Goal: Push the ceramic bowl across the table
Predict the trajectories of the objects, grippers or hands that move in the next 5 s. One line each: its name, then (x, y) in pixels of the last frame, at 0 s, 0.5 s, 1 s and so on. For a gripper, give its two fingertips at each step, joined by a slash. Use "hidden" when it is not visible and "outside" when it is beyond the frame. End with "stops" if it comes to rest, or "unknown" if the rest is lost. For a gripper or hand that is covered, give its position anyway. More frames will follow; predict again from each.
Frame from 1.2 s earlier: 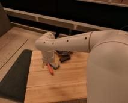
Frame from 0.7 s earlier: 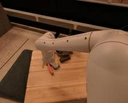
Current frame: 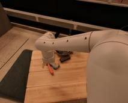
robot's right gripper: (44, 68)/(57, 66) (44, 68)/(57, 66) (49, 65)/(61, 64) (59, 56)/(71, 56) (60, 58)/(72, 57) (66, 57)/(77, 56) (65, 58)/(75, 55) (65, 58)/(74, 55) (66, 56)/(75, 53) (64, 56)/(72, 53) (63, 56)/(71, 54)

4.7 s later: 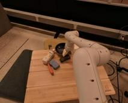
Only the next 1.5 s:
dark ceramic bowl: (62, 49) (62, 48) (61, 48) (60, 47)
robot's right gripper: (64, 56)/(72, 54) (64, 55)/(71, 52) (64, 52)/(71, 48) (64, 52)/(71, 48)

